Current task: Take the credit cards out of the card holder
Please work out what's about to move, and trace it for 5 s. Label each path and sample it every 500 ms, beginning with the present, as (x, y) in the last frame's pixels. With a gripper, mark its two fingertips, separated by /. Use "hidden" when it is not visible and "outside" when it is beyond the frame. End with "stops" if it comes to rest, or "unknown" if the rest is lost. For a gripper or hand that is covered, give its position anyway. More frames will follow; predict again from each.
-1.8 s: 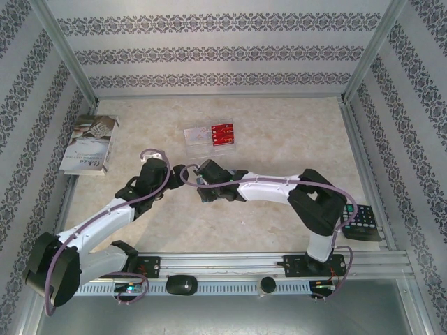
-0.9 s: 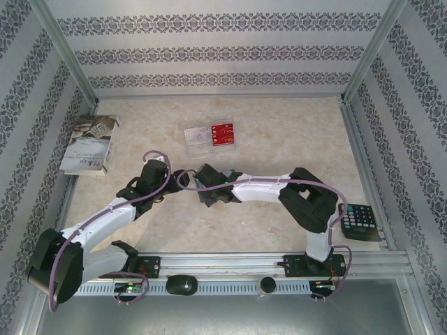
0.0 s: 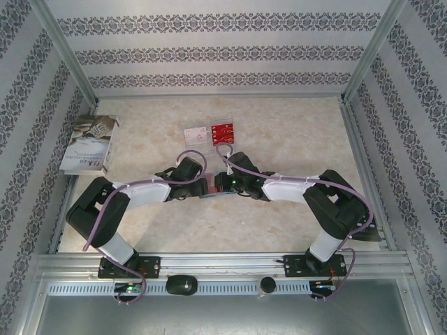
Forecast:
robot's left gripper: (189, 189)/(203, 188) (188, 189)/(202, 188) (188, 189)/(202, 188) (178, 176)/(196, 174) (156, 180)/(174, 175) (157, 181)/(175, 176) (167, 183)/(182, 179) (174, 185)/(189, 182) stops
robot's right gripper: (216, 182)/(216, 182) (225, 179)/(229, 178) (231, 184)/(233, 184) (214, 179)/(222, 177) (204, 188)/(211, 183) (206, 187)/(207, 186) (212, 184)/(212, 184) (206, 179)/(213, 176) (211, 182)/(219, 177) (211, 182)/(214, 180) (212, 181)/(212, 181)

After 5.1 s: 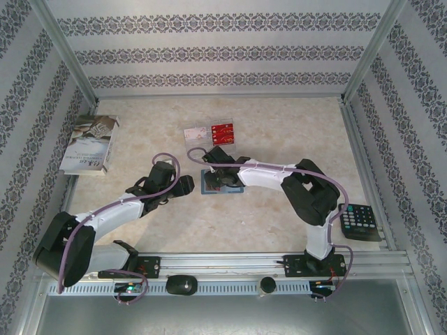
blue card holder: (223, 181) (223, 181) (222, 181) (222, 181) (223, 182) (222, 182) (221, 184) (218, 184) (212, 184) stops
robot's left gripper: (175, 185)/(190, 182) (176, 186)/(191, 183) (176, 186)/(191, 183) (178, 185)/(193, 182) (178, 185)/(194, 182) (183, 184)/(197, 182) (186, 183)/(199, 181) (187, 184)/(199, 181) (195, 179)/(208, 177) (202, 180)/(216, 179) (203, 177)/(214, 177)
robot's right gripper: (210, 181)/(215, 178) (211, 176)/(219, 173) (213, 177)/(214, 176) (211, 177)/(215, 176) (215, 183)/(221, 180) (217, 180)/(217, 180) (215, 182)/(215, 182) (214, 181)/(214, 181) (212, 180)/(216, 180) (223, 169)/(230, 170) (226, 182)/(226, 182)

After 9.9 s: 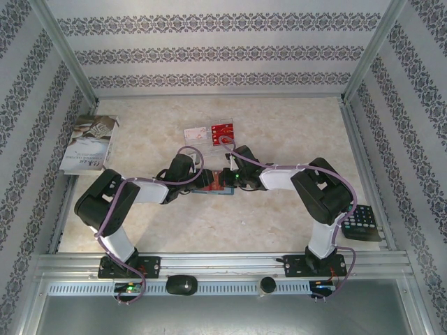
red credit card: (217, 180) (217, 180) (217, 180) (217, 181) (217, 181) (217, 180) (214, 180) (213, 180) (213, 181) (211, 180) (205, 181)
robot's left gripper: (207, 178)/(212, 177) (209, 176)/(213, 175) (209, 176)/(213, 175) (207, 177)/(211, 176) (207, 177)/(211, 176) (206, 178)/(211, 177) (206, 179)/(209, 178) (207, 180)/(207, 180) (207, 180)/(207, 180) (205, 179)/(205, 179) (200, 180)/(200, 180)

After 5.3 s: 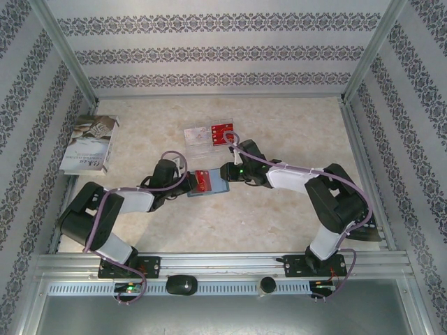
red credit card: (203, 181) (198, 180) (197, 179) (196, 175) (196, 168) (198, 157) (199, 151) (203, 145) (208, 133) (211, 135) (218, 127)
robot's left gripper: (197, 180)/(197, 180) (194, 179)/(194, 179) (192, 179)/(192, 179) (191, 177)/(191, 177) (189, 171)/(189, 171) (190, 156)/(190, 156) (192, 152)/(192, 152) (186, 152)/(191, 150) (161, 150)/(175, 144) (147, 160)/(163, 150) (149, 163)/(165, 152)
robot's right gripper: (222, 173)/(226, 173) (212, 174)/(217, 174) (216, 177)/(219, 177) (219, 176)/(225, 177) (225, 165)/(233, 165) (209, 157)/(213, 158) (204, 150)/(206, 151) (206, 148)/(206, 148) (210, 123)/(210, 123) (209, 143)/(209, 143) (222, 122)/(222, 122)

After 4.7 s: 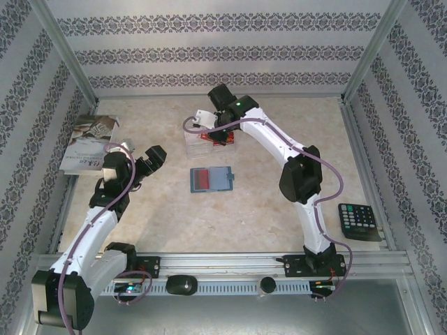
red credit card: (213, 138) (222, 119) (222, 130) (223, 121) (224, 94) (224, 107) (223, 127) (222, 133) (222, 135) stops
robot's left gripper: (147, 161)/(162, 150) (150, 165)/(166, 153) (151, 162)/(167, 150) (152, 163)/(168, 151) stops
robot's right gripper: (213, 137)/(213, 136) (223, 120)/(223, 120) (222, 127)/(222, 127) (223, 121)/(223, 121) (226, 86)/(226, 86) (228, 109)/(228, 109) (225, 130)/(225, 130) (224, 134)/(224, 134) (223, 136)/(223, 136) (222, 138)/(222, 138) (220, 139)/(220, 135)

